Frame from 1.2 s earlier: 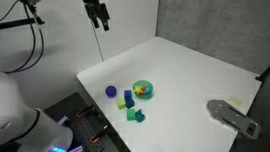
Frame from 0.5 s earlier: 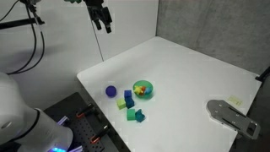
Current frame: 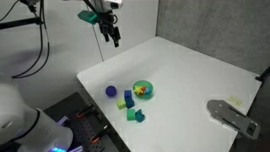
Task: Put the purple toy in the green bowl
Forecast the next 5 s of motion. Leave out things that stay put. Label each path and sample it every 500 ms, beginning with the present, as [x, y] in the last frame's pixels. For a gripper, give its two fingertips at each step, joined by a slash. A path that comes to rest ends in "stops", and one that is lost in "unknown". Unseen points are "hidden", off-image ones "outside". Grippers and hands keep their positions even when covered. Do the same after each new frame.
purple ball: [111, 91] [111, 91] [111, 91] [111, 91] [111, 91] [111, 91] [111, 91] [111, 91] [114, 86] [119, 79] [124, 72]
gripper: [116, 47]/[108, 42] [117, 61]/[109, 55] [116, 74]/[108, 66] [118, 81]/[111, 74] [116, 85]/[109, 79] [116, 87]/[109, 80] [114, 91]/[107, 84] [114, 93]/[107, 87] [114, 93]/[107, 89] [117, 85]/[111, 81] [126, 74]/[120, 70]

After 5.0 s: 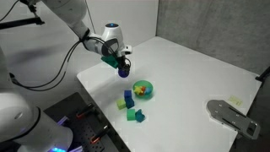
purple ball: [124, 72] [134, 74] [142, 77] [146, 78] [145, 80] stops
gripper: [126, 74]/[120, 70] [137, 76]/[131, 72] [145, 80]/[140, 74] [149, 81]/[144, 76] [147, 83]/[141, 78] [146, 83]/[141, 78] [144, 79]/[137, 73] [138, 75]/[130, 69] [138, 68]/[130, 61] [129, 59]/[120, 52] [118, 51]/[108, 44]

